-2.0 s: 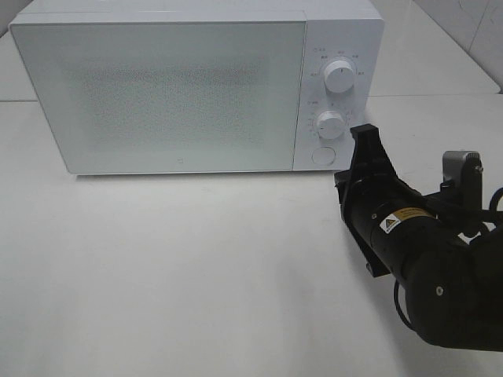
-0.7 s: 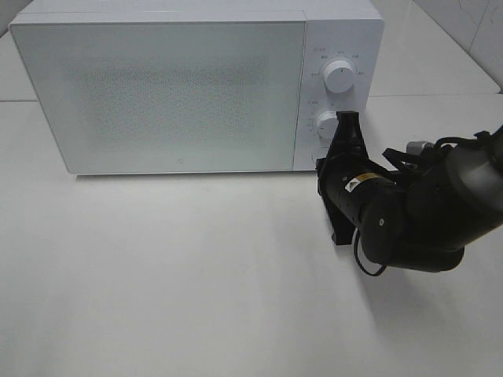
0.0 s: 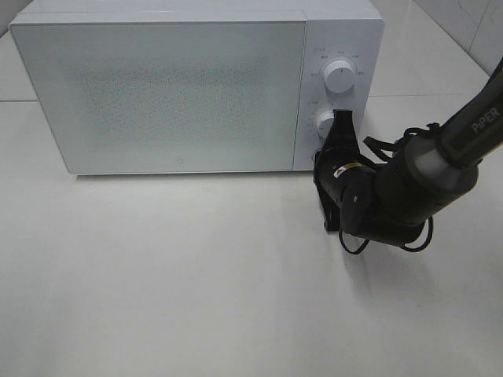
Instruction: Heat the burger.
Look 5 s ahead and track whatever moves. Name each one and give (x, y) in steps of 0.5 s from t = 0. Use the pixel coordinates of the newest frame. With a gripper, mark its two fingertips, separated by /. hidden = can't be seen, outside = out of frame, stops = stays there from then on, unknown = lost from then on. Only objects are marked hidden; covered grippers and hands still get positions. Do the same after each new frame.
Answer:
white microwave door: (165, 97) (165, 97) (144, 125) (122, 154) (117, 160) stops
right gripper: (321, 153)/(321, 159) (320, 152)/(321, 159) (320, 151)/(321, 157) (320, 150)/(321, 156) (316, 153)/(318, 159) (312, 158)/(314, 164) (313, 173)/(311, 185) (327, 175)/(335, 197) (343, 170)/(356, 195) (358, 162)/(367, 187) (373, 155)/(378, 179)

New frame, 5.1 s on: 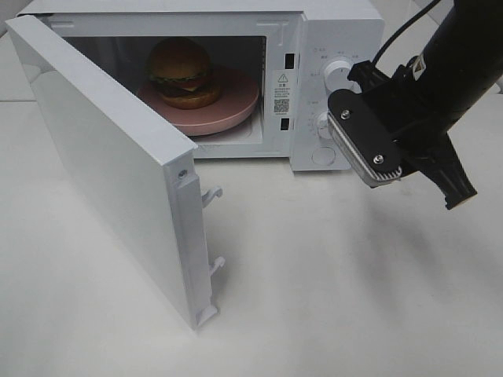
pink plate: (197, 101) (197, 101) (197, 101) (197, 101) (197, 101) (197, 101) (197, 101) (196, 102) (197, 103) (192, 114) (187, 124)
burger: (183, 73) (183, 73) (183, 73) (183, 73) (183, 73) (183, 73) (183, 73) (184, 74) (185, 74) (179, 87) (171, 98)
right gripper: (376, 153)/(380, 177) (333, 146)/(335, 172) (291, 138)/(290, 166) (261, 130)/(259, 157) (236, 128)/(235, 153) (222, 130)/(222, 155) (217, 128)/(216, 152) (215, 130)/(215, 138) (217, 130)/(217, 138) (220, 139)/(219, 146) (229, 141)/(229, 149)

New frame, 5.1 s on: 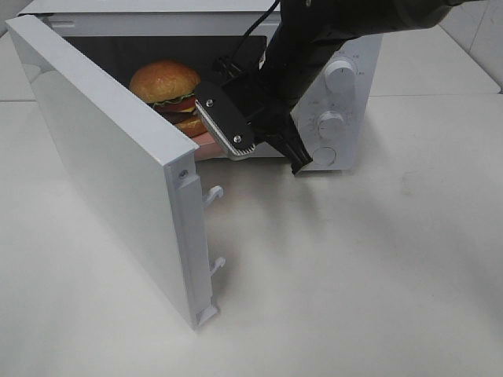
pink plate: (186, 126) (214, 142) (247, 153) (289, 163) (350, 184) (416, 185) (478, 176) (501, 180) (501, 188) hidden hidden
burger: (169, 100) (195, 115) (224, 120) (258, 120) (307, 130) (375, 126) (461, 119) (501, 118) hidden hidden hidden
right gripper: (231, 141)/(231, 149) (267, 151)/(268, 160) (304, 169)/(308, 181) (345, 194)/(352, 212) (399, 230)/(411, 249) (452, 240)/(464, 262) outside outside outside (501, 256)/(501, 272) (501, 258)/(501, 273)

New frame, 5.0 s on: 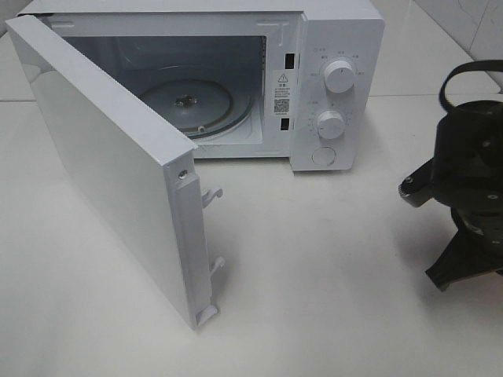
right gripper: (501, 258)/(501, 273) (495, 272)/(493, 289) (482, 270)/(470, 288) (468, 264)/(444, 284) (495, 259)/(468, 272) outside outside outside outside outside outside

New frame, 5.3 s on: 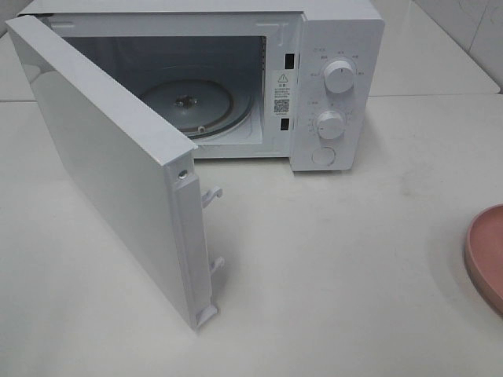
white microwave door: (116, 160) (116, 160) (116, 160) (116, 160) (116, 160) (116, 160) (116, 160) (138, 135) (165, 102) (165, 99) (165, 97)
left gripper: outside outside outside outside outside outside (41, 122)/(46, 126) (95, 105)/(100, 109) (145, 89)/(151, 92) (175, 76)/(182, 79) (198, 66)/(205, 69)

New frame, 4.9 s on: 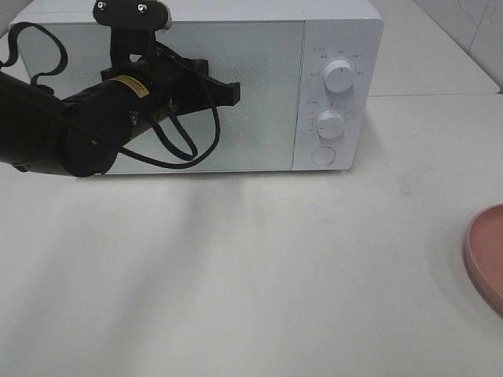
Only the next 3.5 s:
left gripper: (200, 66)/(206, 68) (200, 81)/(207, 83) (206, 163)/(214, 167) (126, 212)/(133, 217) (28, 194)/(33, 200) outside outside outside

